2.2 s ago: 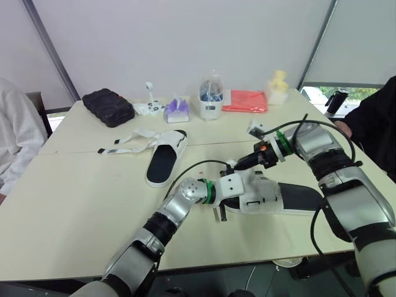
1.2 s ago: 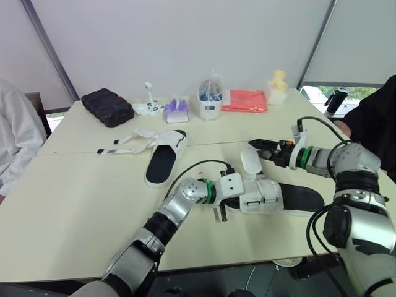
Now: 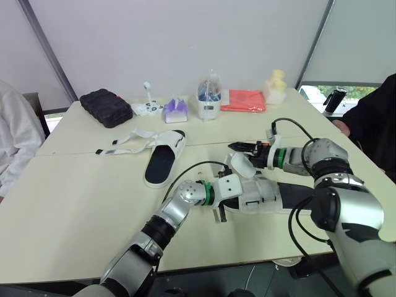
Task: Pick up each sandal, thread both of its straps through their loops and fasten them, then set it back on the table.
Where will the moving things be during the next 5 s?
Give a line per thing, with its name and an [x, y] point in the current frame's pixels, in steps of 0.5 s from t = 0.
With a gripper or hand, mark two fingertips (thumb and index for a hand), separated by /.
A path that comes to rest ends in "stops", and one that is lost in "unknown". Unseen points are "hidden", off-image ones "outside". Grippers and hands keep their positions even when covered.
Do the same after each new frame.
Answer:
white sandal with black insole: [271, 197] [272, 198] [274, 198] [275, 198] [275, 199] [275, 199] [273, 198] [268, 195] stops
right gripper: [228, 145]/[240, 158] [230, 151]/[239, 160] [232, 156]/[237, 162] [235, 164]/[239, 168] [239, 161]/[244, 165] [238, 137]/[238, 144] [246, 137]/[240, 143] [258, 162]/[258, 163] [242, 165]/[240, 170] [231, 166]/[230, 177] [225, 170]/[228, 177]

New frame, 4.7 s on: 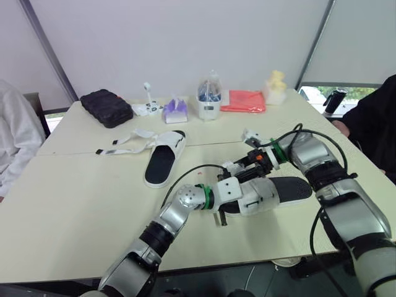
white sandal with black insole: [265, 193] [266, 193] [266, 192] [266, 192] [266, 192] [264, 193] [266, 197] [269, 199] [273, 200] stops
left gripper: [244, 199]/[243, 205] [245, 199]/[244, 204] [246, 197]/[244, 203] [246, 197]/[244, 203] [246, 197]/[244, 203] [239, 194]/[238, 200] [238, 192]/[236, 197] [239, 194]/[238, 199] [244, 196]/[243, 201] stops
right gripper: [227, 165]/[231, 179] [224, 173]/[226, 176] [217, 153]/[217, 155] [207, 141]/[207, 143] [216, 131]/[216, 133] [239, 156]/[240, 158] [249, 205]/[260, 236] [287, 214]/[285, 231] [266, 229]/[260, 238] [251, 199]/[249, 203] [243, 182]/[243, 184]

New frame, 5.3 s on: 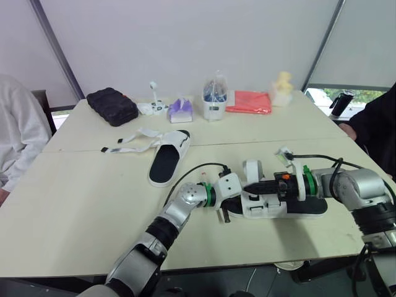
right gripper: [243, 188]/[243, 190] [246, 196]/[246, 198] [246, 202]/[246, 204] [240, 204]/[240, 205] [238, 200]/[238, 202] [244, 193]/[244, 195] [247, 192]/[247, 194] [246, 194]/[246, 196] [247, 198]/[247, 200] [248, 203]/[248, 205] [251, 215]/[252, 218]

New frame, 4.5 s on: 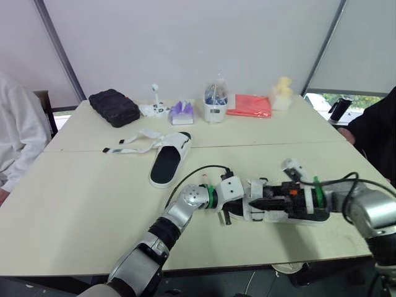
white sandal with black insole: [275, 205] [276, 205] [278, 205] [280, 207] [282, 214] [281, 211] [280, 207] [279, 203] stops
right gripper: [248, 203]/[248, 205] [251, 215]/[252, 218] [253, 227]/[255, 230] [254, 235]/[257, 239] [248, 214]/[249, 217] [252, 185]/[251, 189] [259, 169]/[255, 174] [266, 153]/[259, 160] [257, 168]/[255, 171] [249, 177]/[250, 179] [253, 173]/[249, 182]
hand on the right: [338, 129]/[344, 138] [340, 130]/[346, 138] [342, 130]/[348, 138] [343, 130]/[348, 139] [342, 130]/[347, 138] [340, 128]/[346, 137] [337, 127]/[343, 136] [335, 126]/[340, 135] [334, 126]/[340, 134] stops

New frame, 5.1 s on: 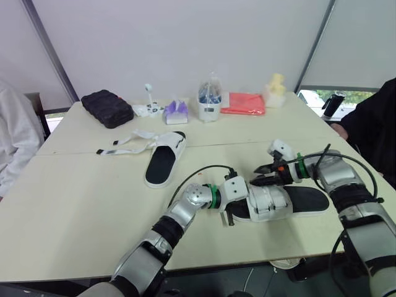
white sandal with black insole: [277, 202] [274, 199] [276, 199] [277, 198] [283, 183] [289, 168] [290, 160] [292, 161] [290, 160] [291, 160] [298, 162]
white sandal with black insole: [165, 158] [161, 158] [163, 157] [163, 157] [161, 158] [160, 158] [159, 158] [161, 157] [163, 156] [177, 176] [191, 194]
left gripper: [251, 199]/[249, 205] [238, 184]/[239, 189] [220, 193]/[220, 195] [210, 194]/[210, 196] [201, 181]/[208, 186] [193, 167]/[207, 176] [163, 149]/[182, 160] [160, 135]/[178, 141] [167, 136]/[174, 140] [191, 158]/[190, 162] [208, 184]/[206, 187]
right gripper: [254, 171]/[249, 183] [299, 178]/[292, 184] [281, 192]/[281, 194] [262, 194]/[265, 197] [269, 169]/[271, 174] [276, 145]/[276, 150] [281, 154]/[264, 160] [248, 159]/[241, 162] [233, 161]/[231, 162] [251, 165]/[242, 167] [255, 167]/[245, 169]
hand on the right: [331, 124]/[337, 133] [328, 119]/[334, 128] [331, 121]/[337, 129] [331, 121]/[337, 129] [329, 119]/[335, 128] [328, 118]/[334, 127] [325, 119]/[331, 127] [328, 119]/[334, 128] [326, 118]/[332, 127] [326, 118]/[333, 126] [335, 121]/[341, 130]

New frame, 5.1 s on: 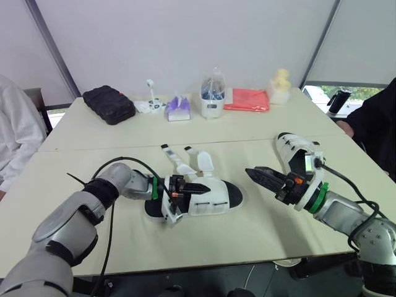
white sandal with black insole: [300, 163] [295, 161] [289, 159] [286, 158] stops
white sandal with black insole: [194, 197] [190, 197] [186, 198] [183, 198] stops
left gripper: [210, 189]/[209, 192] [177, 170]/[185, 180] [143, 151]/[161, 167] [144, 160]/[163, 165] [169, 161]/[173, 164] [174, 152]/[175, 155] [174, 141]/[176, 143] [196, 145]/[196, 147] [189, 167]/[189, 169] [184, 178]/[183, 181] [176, 168]/[173, 175]
right gripper: [255, 167]/[245, 170] [245, 178]/[239, 180] [234, 188]/[232, 191] [222, 195]/[222, 199] [217, 197]/[218, 201] [216, 198]/[216, 202] stops
hand on the right: [337, 122]/[343, 131] [331, 119]/[337, 128] [324, 117]/[330, 125] [320, 116]/[326, 124] [318, 116]/[325, 124] stops

